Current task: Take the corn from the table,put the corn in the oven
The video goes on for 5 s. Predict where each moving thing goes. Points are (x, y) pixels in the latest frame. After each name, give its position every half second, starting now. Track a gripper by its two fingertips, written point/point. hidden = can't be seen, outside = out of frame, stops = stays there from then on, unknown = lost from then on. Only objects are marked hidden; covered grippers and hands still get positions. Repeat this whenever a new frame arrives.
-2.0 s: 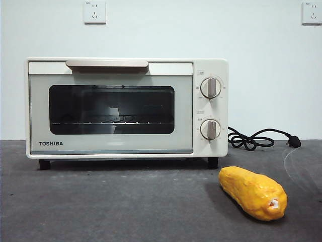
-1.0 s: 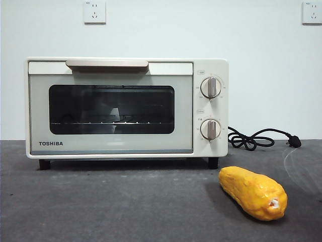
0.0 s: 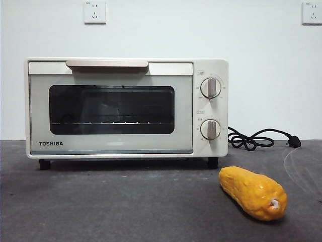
yellow toy corn: (254, 193) (254, 193) (254, 193) (254, 193) (254, 193) (239, 172) (159, 55) hidden hidden hidden hidden
oven door with glass window: (111, 107) (111, 107) (111, 107) (111, 107) (111, 107) (111, 107) (111, 107) (111, 107) (110, 107) (105, 113) (103, 133)
left gripper: outside outside outside (25, 32)/(30, 29) (30, 30)/(35, 27) (41, 28)/(46, 24) (79, 26)/(83, 23) (90, 58)/(94, 56) (92, 62)/(97, 60) (82, 85)/(88, 83) (64, 91)/(72, 89)
right gripper: outside outside outside (231, 101)/(268, 117) (217, 172)/(269, 177) (223, 168)/(261, 163) (143, 46)/(180, 51) outside outside outside outside

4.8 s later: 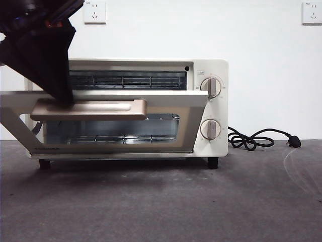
yellow toy corn: hidden hidden hidden (80, 24) (87, 75) (104, 103) (117, 114) (121, 116) stops
oven door with glass window: (103, 122) (104, 153) (104, 164) stops
left gripper: (65, 106)/(72, 104) (64, 65)/(71, 63) outside outside outside outside outside outside outside (49, 8)/(54, 5) (29, 29)/(34, 25)
right gripper: outside outside outside (70, 25)/(96, 28) (84, 84)/(94, 72) (103, 115)/(106, 99) (111, 125)/(108, 106) (88, 98)/(97, 70) (75, 46)/(98, 23) outside outside

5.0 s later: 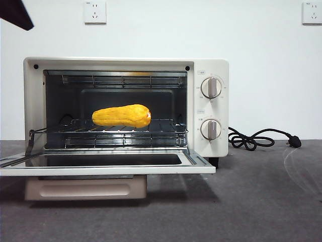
yellow toy corn: (122, 116) (122, 116) (122, 116) (122, 116) (122, 116) (122, 116) (126, 113) (129, 109) (129, 110) stops
oven door with glass window: (104, 165) (104, 165) (104, 165) (104, 165) (104, 165) (104, 165) (108, 155) (111, 123) (114, 107) stops
left gripper: (28, 30)/(33, 26) outside outside outside outside outside (1, 169)/(5, 165) (24, 133)/(27, 129) (45, 79)/(48, 76) outside outside
right gripper: outside outside (216, 12)/(221, 16) (218, 14)/(223, 18) (218, 14)/(223, 18) (218, 14)/(223, 18) (218, 14)/(224, 18) (220, 15)/(225, 19) (222, 16)/(227, 20) (225, 22)/(230, 26) (225, 24)/(230, 28)

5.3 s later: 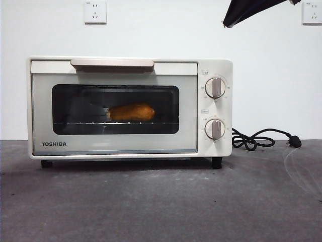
right gripper: (223, 24)/(229, 28) (223, 24)/(229, 28) (227, 26)/(232, 30) (227, 26)/(232, 30) (227, 26)/(232, 30) (227, 26)/(232, 30) (227, 26)/(233, 30) (228, 27)/(233, 30) (229, 27)/(234, 31) (234, 27)/(240, 31) (253, 28)/(258, 32)

